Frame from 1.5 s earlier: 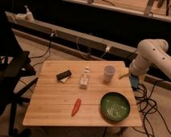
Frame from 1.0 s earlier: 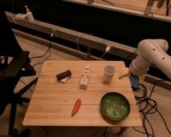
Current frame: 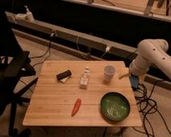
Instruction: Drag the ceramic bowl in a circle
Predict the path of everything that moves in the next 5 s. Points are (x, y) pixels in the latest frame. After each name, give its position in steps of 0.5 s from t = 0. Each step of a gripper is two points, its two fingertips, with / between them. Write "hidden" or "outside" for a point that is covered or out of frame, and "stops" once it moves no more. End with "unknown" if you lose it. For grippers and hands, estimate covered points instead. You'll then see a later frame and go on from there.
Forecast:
green ceramic bowl: (115, 107) (115, 107) (115, 107) (115, 107) (115, 107) (115, 107) (115, 107) (115, 107) (114, 106) (112, 106) (110, 106)
robot's right gripper: (122, 80)/(141, 83) (127, 82)/(138, 84) (126, 82)/(138, 84) (123, 80)/(138, 82) (121, 91)/(140, 92) (121, 103)/(140, 104) (124, 99)/(136, 100) (123, 103)/(137, 103) (124, 101)/(142, 103) (123, 105)/(138, 107) (127, 106)/(134, 107)

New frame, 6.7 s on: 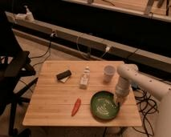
green ceramic bowl: (105, 105) (99, 104) (99, 102) (106, 96) (112, 95) (117, 100) (122, 105) (123, 107) (121, 108) stops
robot's right gripper: (114, 106)/(121, 106) (114, 104)/(115, 104) (113, 98)/(114, 99) (120, 94)/(121, 94) (130, 95)/(131, 95) (138, 108)/(144, 111) (137, 109)/(147, 112) (136, 107)/(143, 109) (137, 109)/(138, 110) (137, 107)/(140, 108) (131, 106)/(146, 111)

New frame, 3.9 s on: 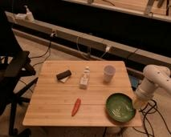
green ceramic bowl: (121, 108) (121, 108) (121, 108) (121, 108) (121, 108) (118, 107) (114, 108) (108, 110) (100, 109) (96, 98) (106, 93)
robot's right gripper: (136, 109)/(138, 109) (138, 108)/(139, 108) (132, 107)/(145, 110) (130, 105)/(149, 111) (127, 107)/(146, 113) (127, 110)/(138, 114) (130, 111)/(132, 111) (124, 111)/(125, 111) (114, 107)/(116, 107) (110, 95)/(111, 95) (121, 90)/(122, 90)

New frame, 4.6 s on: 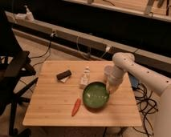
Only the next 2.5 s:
green ceramic bowl: (96, 95) (108, 92) (119, 92) (122, 102) (116, 110) (104, 111)
robot's right gripper: (110, 94)/(111, 94) (123, 90)/(124, 90) (135, 95)/(136, 96) (141, 107)/(142, 107) (133, 113)/(134, 113) (120, 110)/(121, 110)

